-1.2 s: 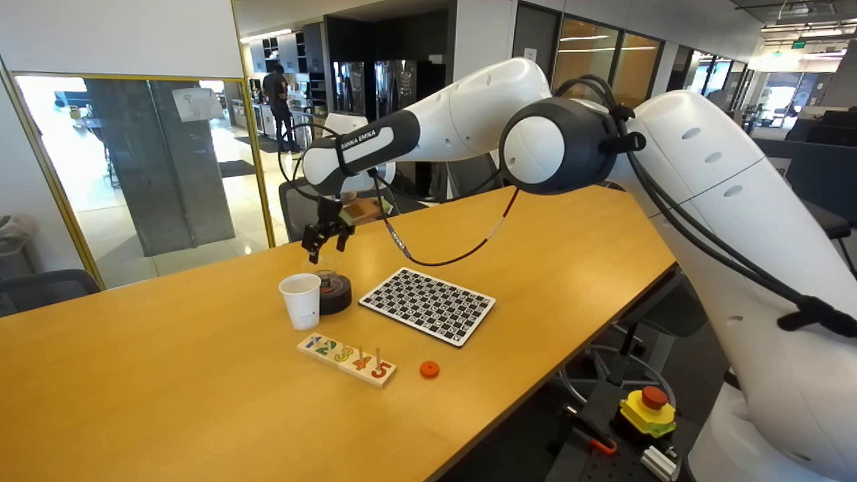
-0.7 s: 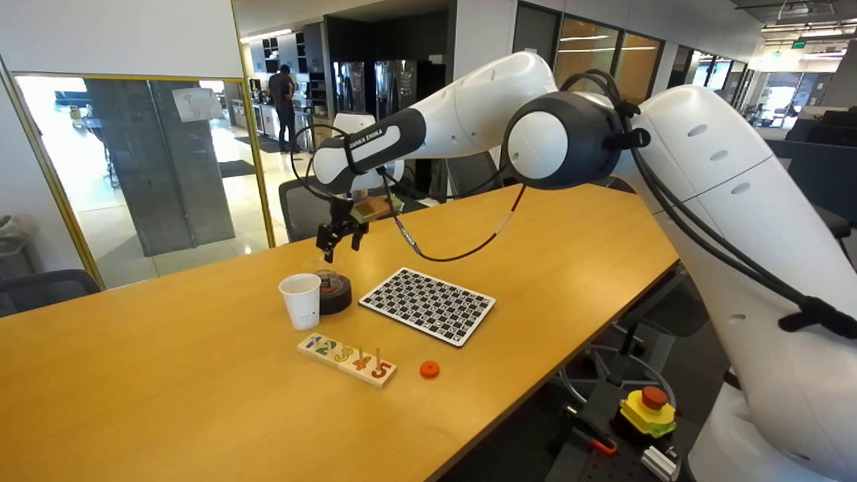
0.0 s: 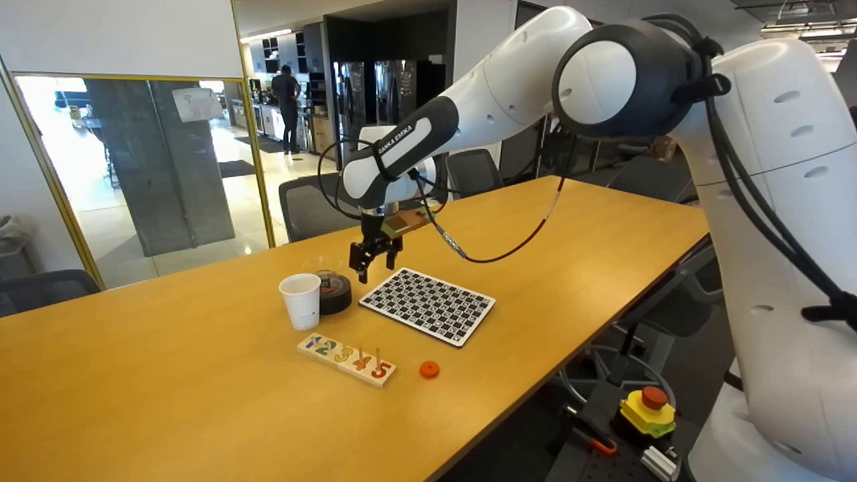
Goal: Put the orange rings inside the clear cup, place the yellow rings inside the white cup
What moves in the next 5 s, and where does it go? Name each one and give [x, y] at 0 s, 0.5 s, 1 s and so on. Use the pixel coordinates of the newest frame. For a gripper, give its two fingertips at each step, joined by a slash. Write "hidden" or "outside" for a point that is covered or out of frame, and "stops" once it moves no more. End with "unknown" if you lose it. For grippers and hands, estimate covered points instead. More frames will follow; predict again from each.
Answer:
orange ring: [430, 370] [430, 370] [430, 370] [430, 370] [430, 370] [430, 370] [430, 370] [430, 369] [418, 347] [388, 295] [357, 257]
gripper: [390, 269]/[366, 282] [414, 296]/[391, 313] [431, 322]/[412, 344] [434, 330]/[416, 354] [434, 341]/[416, 366] [438, 349]/[420, 374] [436, 356]/[418, 380] [433, 363]/[421, 378] [432, 352]/[423, 363] [404, 279]/[394, 287] [360, 252]/[350, 260]

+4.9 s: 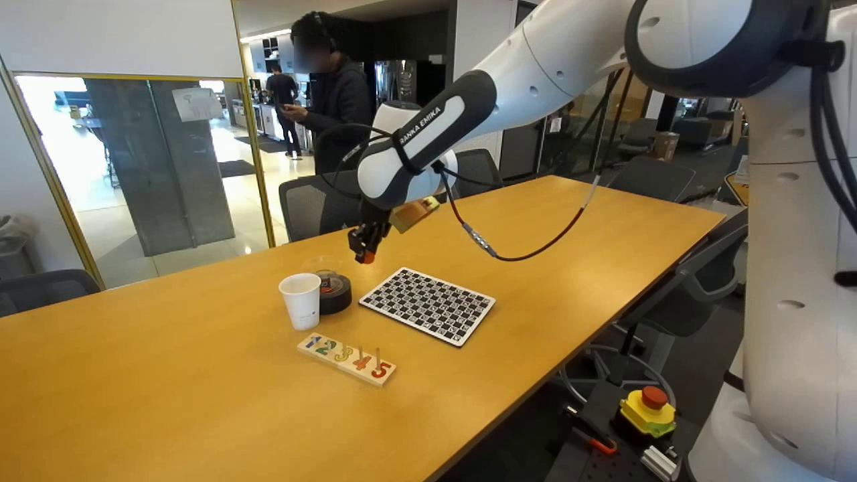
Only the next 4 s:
orange ring: [366, 257] [335, 256] [325, 253] [326, 265] [327, 276] [328, 284] stops
gripper: [371, 254]/[361, 261] [339, 252]/[329, 259] [331, 250]/[321, 257] [338, 250]/[321, 262] [370, 233]/[349, 248] [403, 226]/[384, 241] [440, 232]/[420, 251] [509, 240]/[480, 256] [556, 232]/[527, 251]

